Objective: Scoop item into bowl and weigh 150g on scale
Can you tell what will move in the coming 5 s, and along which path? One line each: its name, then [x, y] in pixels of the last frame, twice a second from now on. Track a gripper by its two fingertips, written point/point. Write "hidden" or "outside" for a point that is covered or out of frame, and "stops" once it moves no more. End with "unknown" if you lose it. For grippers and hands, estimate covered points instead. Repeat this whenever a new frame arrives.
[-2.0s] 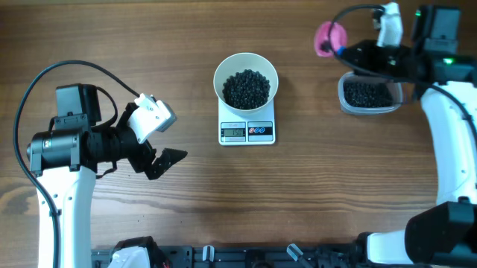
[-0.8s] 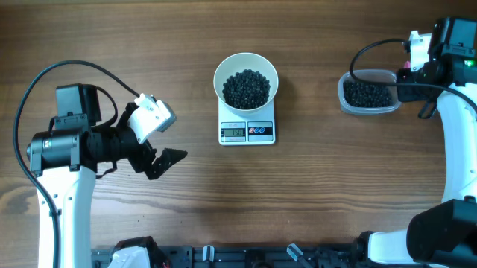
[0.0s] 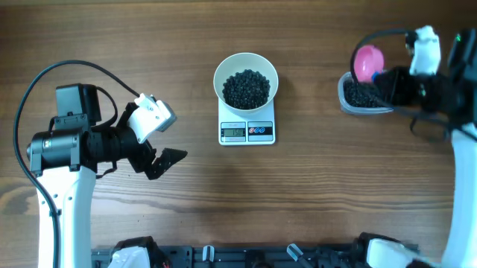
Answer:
pink scoop with blue handle: [373, 69] [361, 108] [338, 118] [325, 125] [326, 128] [329, 128] [328, 130] stops
robot's right gripper: [376, 81]/[377, 81] [356, 131]/[357, 131] [329, 133]/[330, 133] [332, 131]/[332, 132] [332, 132]/[333, 136] [335, 121]/[343, 144] [343, 119]/[353, 142] [351, 118]/[360, 143] [381, 69]/[382, 83] [387, 68]/[378, 91] [380, 48]/[391, 78]

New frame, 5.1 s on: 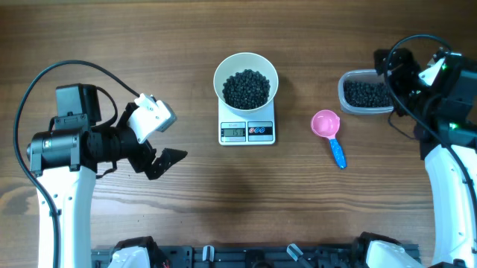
pink scoop with blue handle: [329, 133] [329, 133] [329, 133] [329, 133] [334, 134] [340, 134] [326, 83] [301, 47] [287, 64] [281, 71] [305, 86]
robot's right gripper: [376, 54]/[391, 83] [349, 117]/[379, 132] [334, 145]/[355, 152] [332, 142]/[351, 146] [329, 154]/[332, 154] [330, 161]/[331, 161] [323, 100]/[323, 99] [296, 68]/[296, 68] [298, 86]/[298, 86] [287, 82]/[288, 81] [307, 99]/[308, 99]

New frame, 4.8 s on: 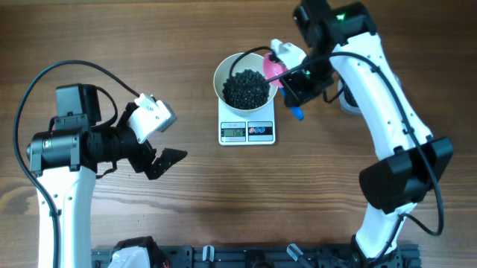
pink scoop with blue handle: [281, 80] [342, 95] [363, 98] [367, 98] [368, 98] [368, 98] [370, 97] [377, 97] [382, 97] stops
robot's right gripper: [289, 103]/[289, 103] [351, 104]/[351, 104] [358, 109]/[363, 111] [373, 95]/[400, 116] [328, 84]/[329, 84] [329, 103]/[330, 103] [339, 119]/[339, 119] [377, 128]/[378, 128] [389, 102]/[408, 122] [389, 122]/[398, 152] [399, 109]/[400, 128]

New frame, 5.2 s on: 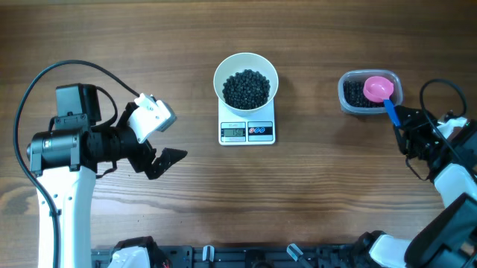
pink scoop with blue handle: [382, 97] [382, 97] [381, 97] [383, 94] [388, 82] [392, 59] [402, 32] [393, 18] [383, 16] [367, 30] [329, 42]
robot's right gripper: [396, 109]/[395, 124] [396, 109]/[395, 119] [391, 108]/[390, 114] [391, 108]/[391, 109] [399, 98]/[399, 99] [398, 80]/[398, 81] [429, 42]/[429, 43] [418, 11]/[418, 12] [395, 38]/[395, 39] [371, 41]/[372, 41] [336, 51]/[337, 51]

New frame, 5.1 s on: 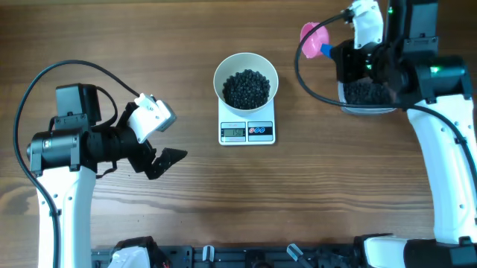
pink scoop with blue handle: [322, 45] [288, 47] [277, 28] [387, 53] [366, 114] [323, 129] [321, 141] [320, 149] stops
robot's right gripper: [333, 52]/[334, 52] [283, 65]/[284, 65] [289, 36]/[289, 36] [394, 62]/[394, 63] [383, 107]/[384, 108] [336, 132]/[337, 132] [336, 148]/[337, 149] [330, 150]/[350, 169] [352, 155]/[369, 187] [396, 87]/[409, 119] [386, 101]/[401, 132]

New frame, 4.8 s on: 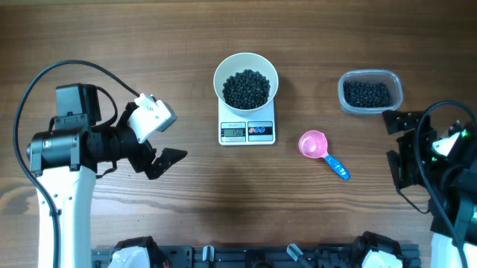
robot's left gripper: [163, 120]/[185, 153] [163, 120]/[185, 153] [163, 120]/[185, 153] [163, 120]/[185, 153] [163, 120]/[185, 153] [163, 120]/[185, 153] [163, 120]/[185, 153] [163, 120]/[185, 153] [163, 120]/[185, 153] [163, 120]/[185, 153] [158, 129]/[182, 160]
robot's right gripper: [385, 113]/[389, 151] [374, 93]/[401, 112] [367, 109]/[405, 112] [351, 129]/[394, 122] [343, 138]/[386, 127] [338, 138]/[378, 131] [336, 140]/[376, 133] stops

